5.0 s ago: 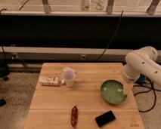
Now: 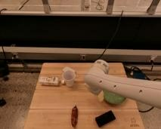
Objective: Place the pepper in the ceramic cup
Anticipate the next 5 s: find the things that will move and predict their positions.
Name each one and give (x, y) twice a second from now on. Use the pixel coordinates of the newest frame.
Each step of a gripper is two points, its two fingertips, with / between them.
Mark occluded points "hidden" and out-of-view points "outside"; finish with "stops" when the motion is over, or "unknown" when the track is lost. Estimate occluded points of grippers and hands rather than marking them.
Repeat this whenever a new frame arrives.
robot's right gripper: (100, 100)/(85, 87) (98, 102)/(82, 90) (96, 103)/(79, 93) (94, 104)/(76, 97) (92, 105)/(74, 100) (91, 107)/(72, 102) (89, 108)/(71, 104) (87, 108)/(69, 105) (85, 109)/(67, 106) (84, 110)/(67, 106) (83, 111)/(66, 107)

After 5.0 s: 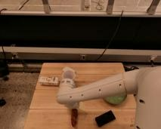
robot's right gripper: (83, 111)/(66, 107) (83, 111)/(65, 108) (83, 112)/(65, 108) (82, 112)/(65, 109) (82, 112)/(64, 109) (82, 112)/(64, 110) (82, 113)/(64, 110) (82, 113)/(64, 111) stops

